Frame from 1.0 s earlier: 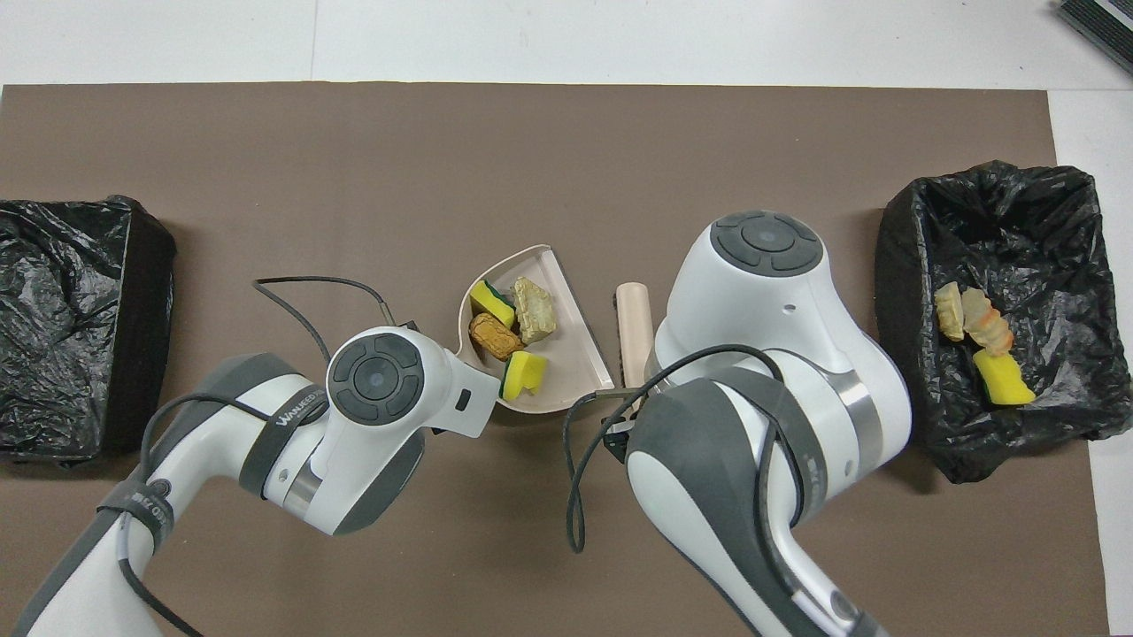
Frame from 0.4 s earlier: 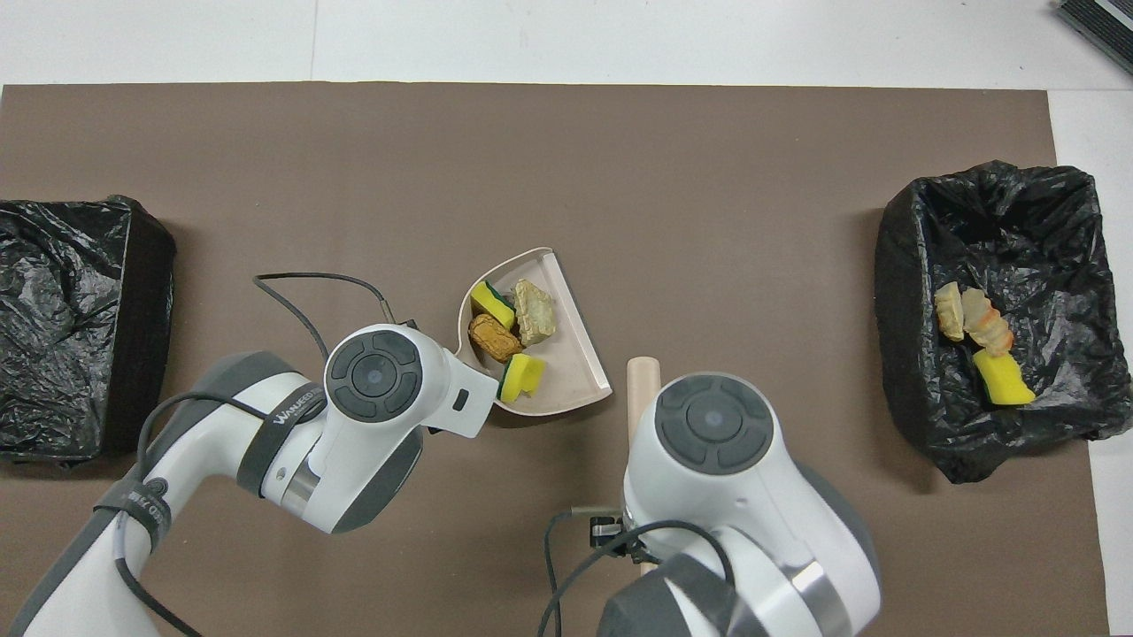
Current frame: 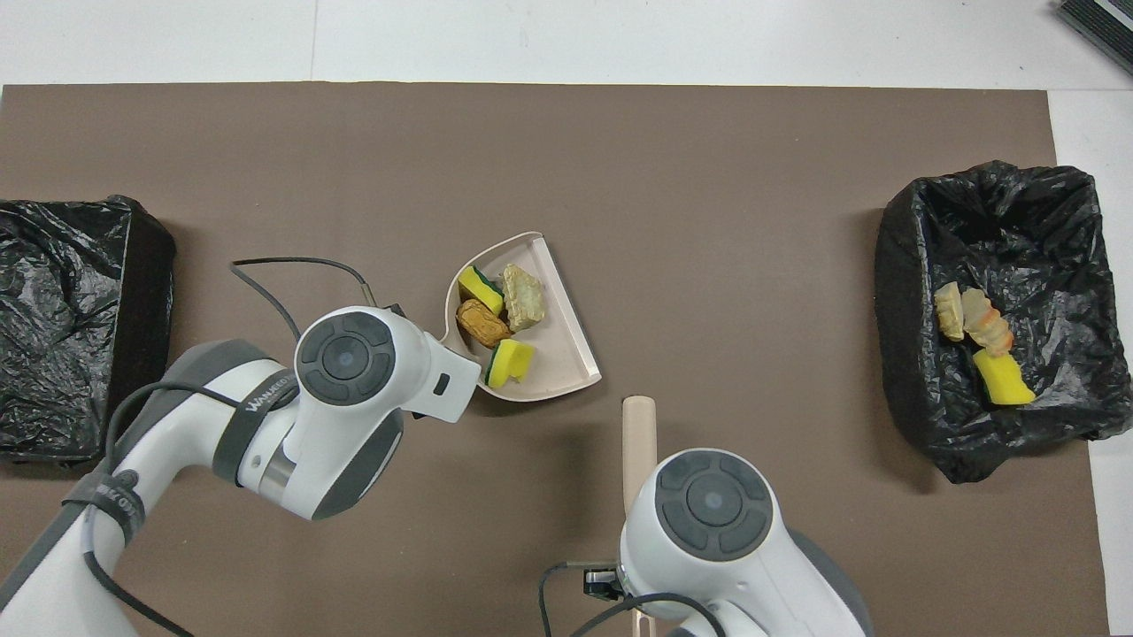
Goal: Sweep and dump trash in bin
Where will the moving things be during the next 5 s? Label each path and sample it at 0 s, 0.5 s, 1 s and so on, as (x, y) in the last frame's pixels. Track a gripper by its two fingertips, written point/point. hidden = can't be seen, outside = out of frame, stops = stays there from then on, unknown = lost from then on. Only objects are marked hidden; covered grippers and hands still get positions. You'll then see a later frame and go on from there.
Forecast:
beige dustpan: (506, 326) (345, 277) (183, 230) (46, 257) (4, 311) (5, 345) (5, 361) (5, 370) (4, 379) (54, 326) (226, 259)
beige hand brush: (639, 513) (605, 529) (572, 545) stops
yellow sponge piece: (510, 363) (353, 320) (195, 280) (50, 297) hidden hidden hidden hidden (65, 384) (65, 384) hidden
yellow and green sponge piece: (480, 288) (312, 244) (142, 202) (34, 211) hidden hidden hidden hidden (9, 297) hidden hidden
brown nugget: (482, 322) (318, 282) (153, 245) (48, 255) hidden hidden hidden hidden (16, 352) (16, 352) hidden
pale bread piece: (522, 296) (359, 249) (194, 206) (88, 211) hidden hidden hidden hidden (58, 299) hidden hidden
robot's left gripper: (392, 343)/(383, 321) (250, 290)/(240, 266) (58, 298)/(42, 274) outside outside outside outside outside outside outside (140, 348)/(115, 330)
robot's right gripper: (629, 603)/(608, 603) (588, 606)/(569, 605) (581, 616)/(562, 615) (585, 616)/(562, 617) (607, 591)/(539, 594) (661, 454)/(590, 447) (707, 380)/(633, 370) (828, 336)/(744, 324) (887, 308)/(798, 295) (984, 287)/(888, 265) outside/(1035, 294)

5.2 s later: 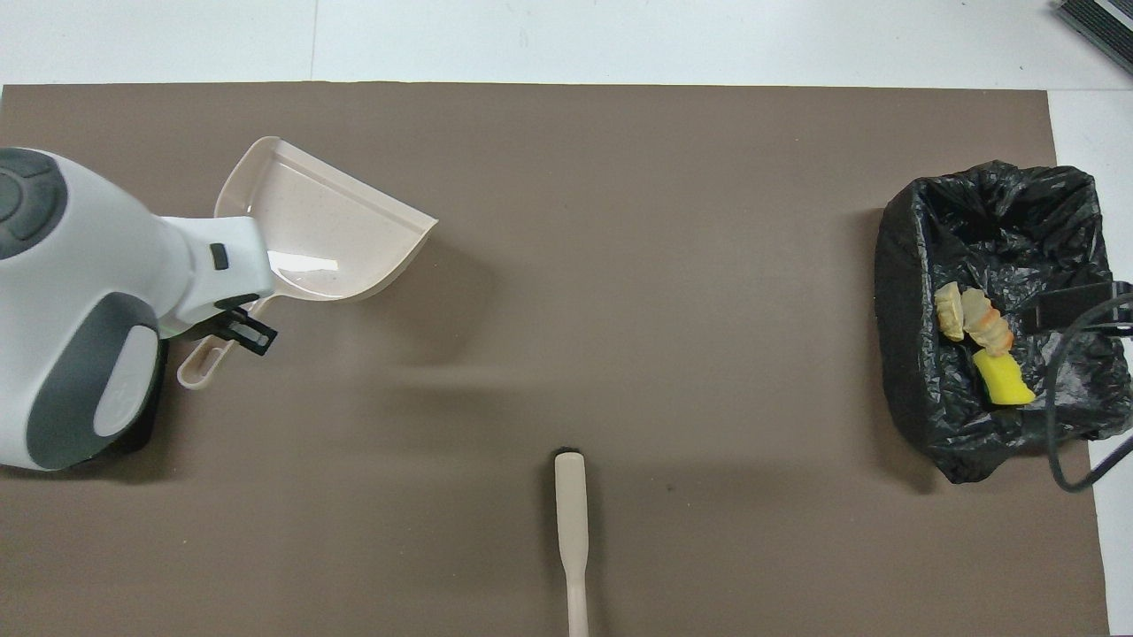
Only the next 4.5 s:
beige dustpan: (312, 244) (455, 234) (519, 230) (539, 241) (551, 253) stops
robot's left gripper: (238, 332)/(213, 318) (443, 316)/(418, 311) (531, 305)/(508, 304) (565, 310)/(543, 311) (571, 322)/(544, 324) (576, 296)/(511, 291) (436, 265)/(350, 250) (180, 267)/(76, 249) (101, 282)/outside (77, 286)/outside

